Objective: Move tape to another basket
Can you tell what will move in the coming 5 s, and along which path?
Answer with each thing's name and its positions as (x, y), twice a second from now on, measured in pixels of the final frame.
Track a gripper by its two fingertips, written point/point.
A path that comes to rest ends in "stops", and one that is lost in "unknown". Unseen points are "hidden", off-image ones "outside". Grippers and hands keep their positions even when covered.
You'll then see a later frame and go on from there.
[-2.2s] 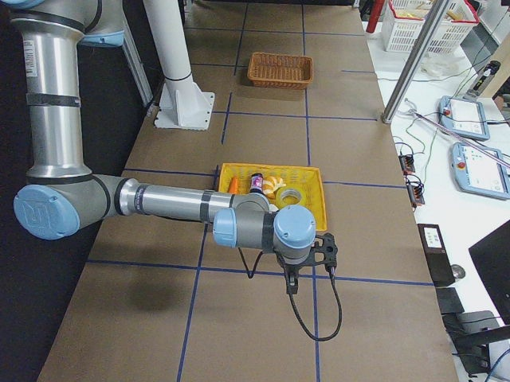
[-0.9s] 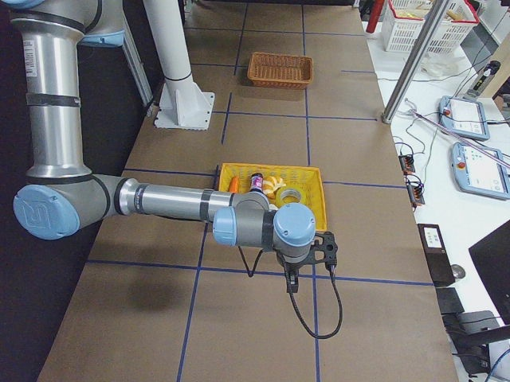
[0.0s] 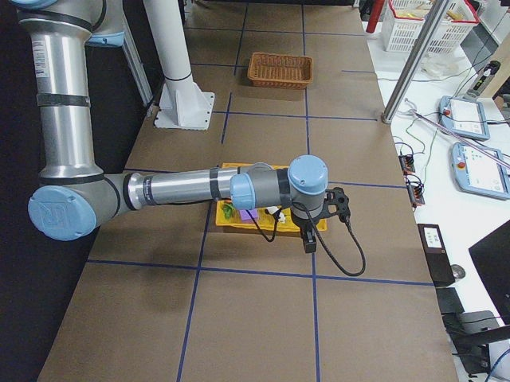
yellow tape roll: hidden (290, 200) (290, 200) (290, 200) (290, 200) (291, 199) (292, 197) (294, 196) (298, 175) (302, 149) (307, 123)
robot's left gripper: outside outside outside outside outside outside outside outside outside outside/(299, 2) (305, 20)/(306, 24)
robot's right gripper: (302, 219)/(308, 247) (303, 196)/(310, 220) (301, 178)/(306, 198) (296, 182)/(302, 201) (293, 192)/(299, 210) (290, 198)/(296, 216) (290, 201)/(295, 216) (295, 205)/(296, 209) (306, 183)/(307, 188) (312, 152)/(313, 156) (308, 129)/(308, 134)

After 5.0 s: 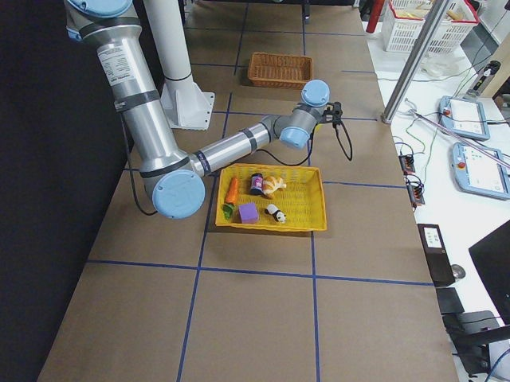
yellow tape roll: (307, 121) (294, 97) (280, 74) (268, 58) (258, 53) (248, 48) (243, 45) stops
robot's left gripper: (305, 22)/(306, 26) (301, 39)/(306, 39) (286, 37)/(294, 30) (277, 33)/(288, 20) (264, 37)/(276, 21) (255, 40)/(268, 25) (249, 43)/(262, 28) (246, 45)/(259, 30) (245, 46)/(258, 31) (245, 45)/(249, 40) (245, 44)/(248, 40)
robot's right gripper: (307, 127)/(307, 132) (291, 103)/(290, 108) (277, 79)/(276, 84) (266, 65)/(265, 70) (249, 56)/(248, 61) (243, 55)/(242, 60) (241, 55)/(241, 60) (240, 55)/(239, 60) (240, 55)/(239, 59) (241, 50)/(238, 64) (241, 48)/(237, 68)

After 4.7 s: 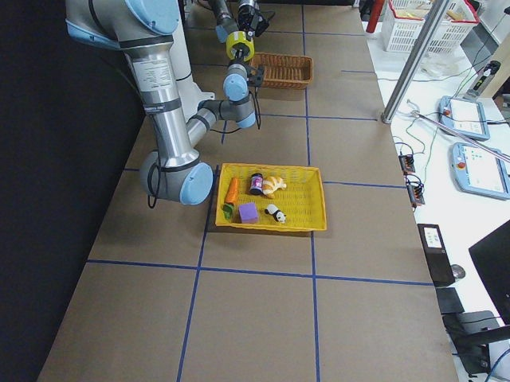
yellow tape roll: (240, 45) (243, 42) (247, 38) (255, 38) (266, 41) (273, 47) (279, 50) (284, 57) (285, 69) (286, 74) (286, 74)
robot's left gripper: (245, 44)/(249, 40) (246, 42)/(249, 38) (251, 35)/(254, 32) (259, 38)/(262, 35) (271, 43)/(273, 40) (276, 51)/(278, 50) (281, 56)/(283, 57) (285, 59)/(286, 60) (284, 64)/(285, 66) (284, 59)/(285, 65) (288, 42)/(288, 49)
robot's right gripper: (241, 48)/(237, 68) (241, 48)/(238, 68) (240, 52)/(237, 72) (250, 59)/(246, 79) (273, 76)/(270, 97) (294, 101)/(294, 121) (305, 133)/(309, 151) (314, 162)/(324, 179) (317, 179)/(329, 200) (317, 189)/(329, 211) (314, 205)/(326, 229)

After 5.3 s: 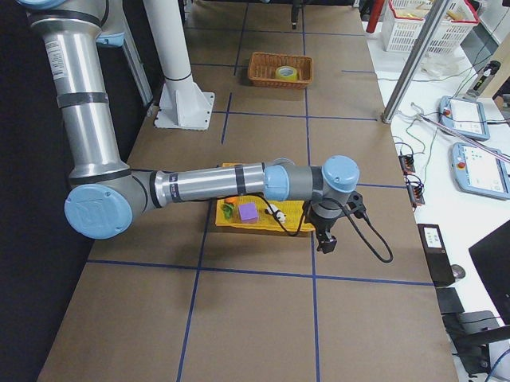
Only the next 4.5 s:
robot's left gripper: (295, 25)/(294, 31) (297, 4)/(295, 10) outside/(289, 4) outside/(287, 1) outside stops
robot's right gripper: (308, 223)/(320, 248) (300, 235)/(309, 262) (293, 232)/(299, 259) (291, 233)/(296, 260) (291, 233)/(296, 260) (291, 233)/(296, 260) (288, 237)/(292, 265) (281, 245)/(284, 273) (285, 245)/(287, 274) (286, 246)/(288, 275)

